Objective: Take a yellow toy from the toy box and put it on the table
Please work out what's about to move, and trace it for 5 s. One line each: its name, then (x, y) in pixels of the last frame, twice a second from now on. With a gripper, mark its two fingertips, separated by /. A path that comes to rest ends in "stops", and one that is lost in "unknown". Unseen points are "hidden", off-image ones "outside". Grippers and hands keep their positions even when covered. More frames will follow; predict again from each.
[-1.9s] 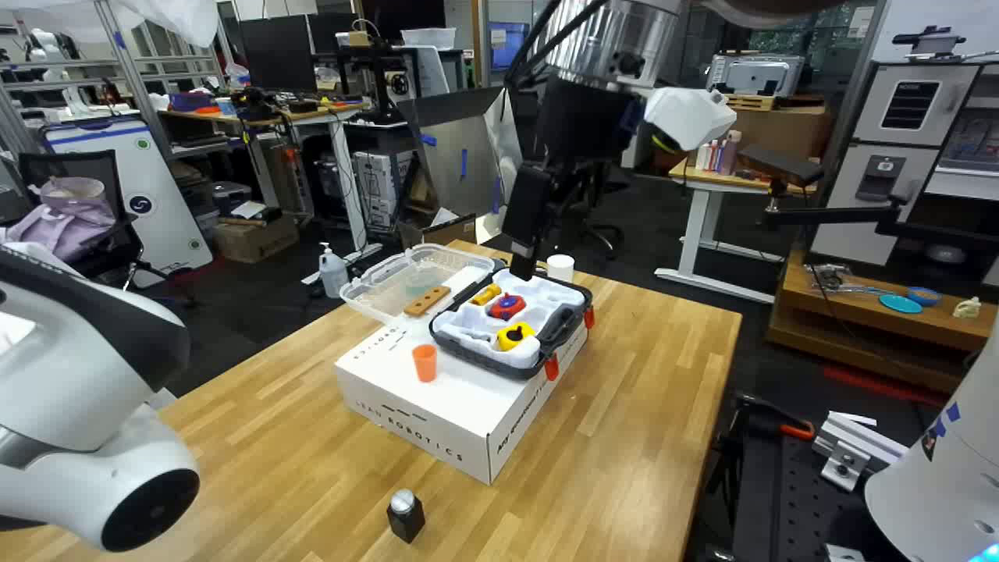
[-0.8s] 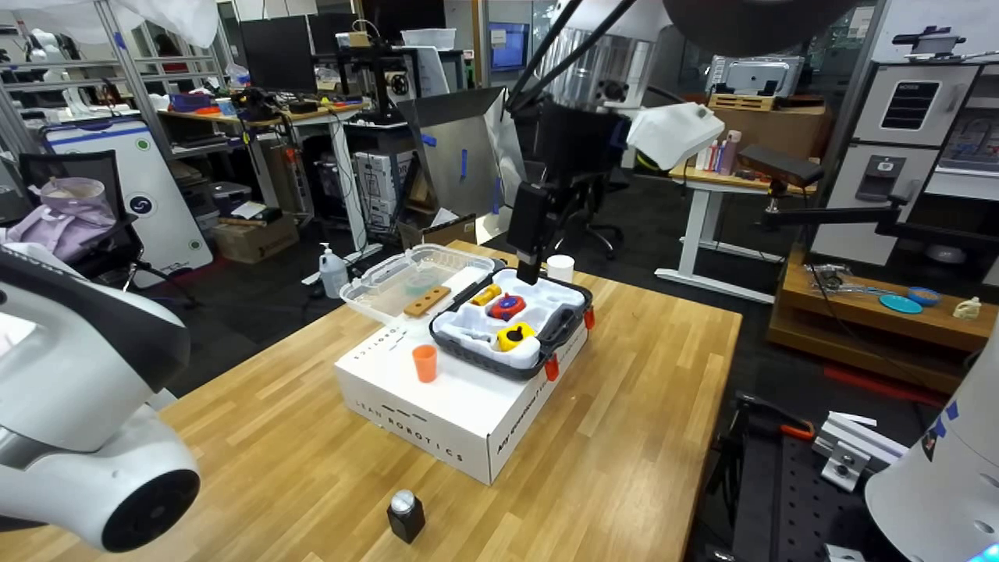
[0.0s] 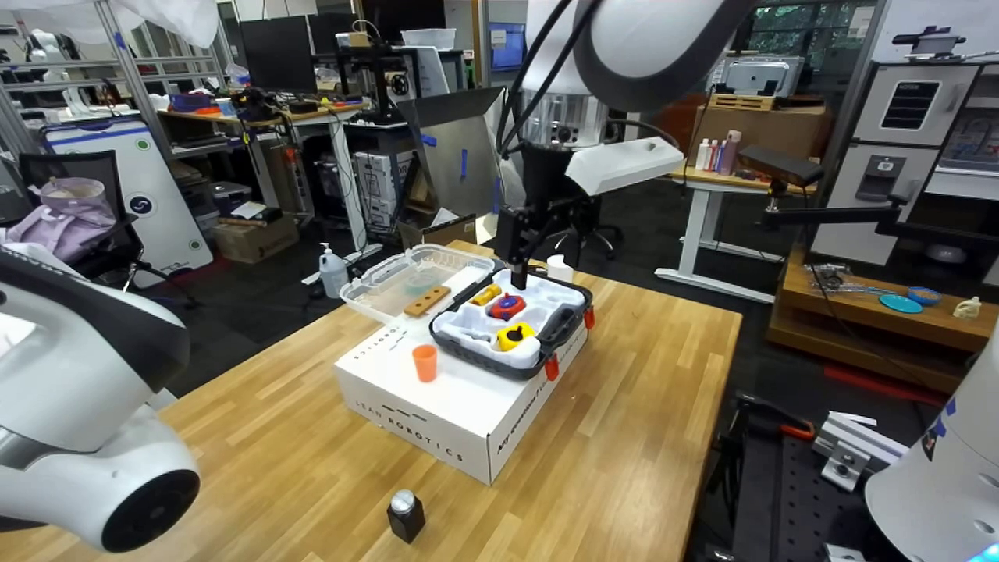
gripper: (566, 262)/(520, 283) (562, 263)/(515, 284) (559, 272)/(512, 290) (544, 280)/(497, 295) (544, 281)/(497, 296) (550, 293)/(505, 308) (547, 295)/(503, 310) (544, 295)/(499, 310) (536, 307)/(492, 319) stops

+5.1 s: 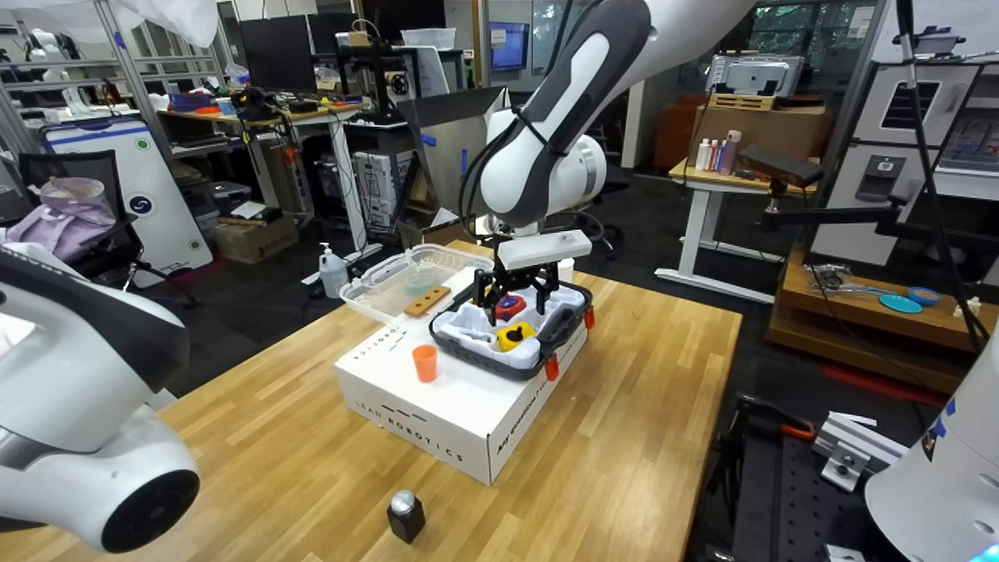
yellow toy tape measure: (515, 336) (515, 336) (515, 336) (515, 336) (515, 336) (516, 334) (511, 324) (506, 314) (499, 322) (489, 346) (485, 375)
gripper: (538, 311)/(495, 322) (542, 318)/(499, 331) (543, 319)/(500, 332) (540, 323)/(504, 333) (529, 331)/(515, 336) (525, 334)/(520, 336) (522, 329)/(517, 331) (514, 305)/(509, 306) (508, 312)/(503, 314) (503, 332)/(498, 335) (500, 361)/(496, 365)

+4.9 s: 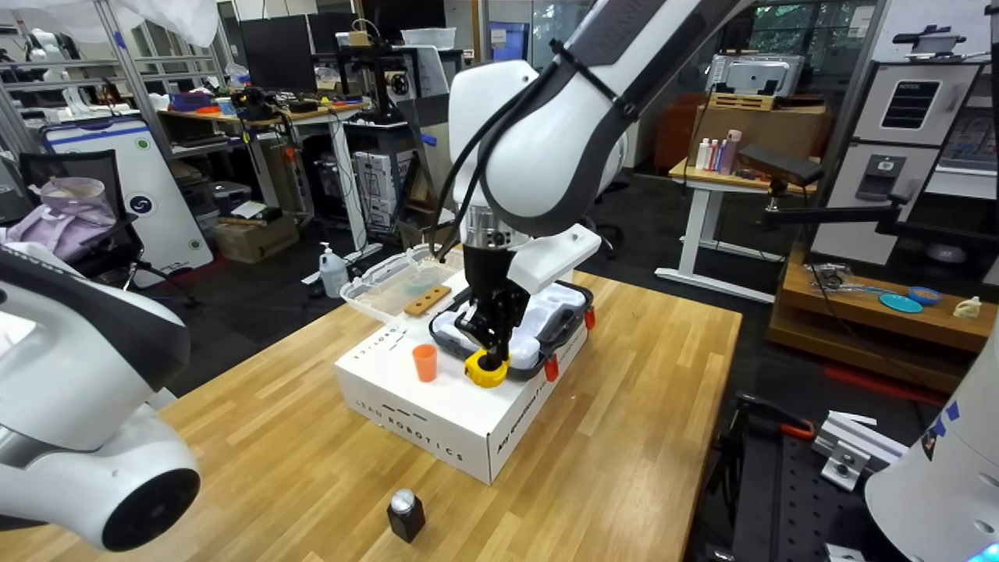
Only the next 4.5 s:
yellow toy tape measure: (485, 368) (488, 393) (523, 432) (538, 420) (551, 429) (551, 461) (537, 489) (526, 496) stops
gripper: (499, 357)/(495, 360) (497, 380)/(493, 384) (532, 414)/(529, 420) (546, 403)/(543, 408) (567, 407)/(564, 411) (572, 434)/(568, 438) (541, 484)/(536, 488) (543, 469)/(516, 488) (552, 461)/(518, 485) unknown

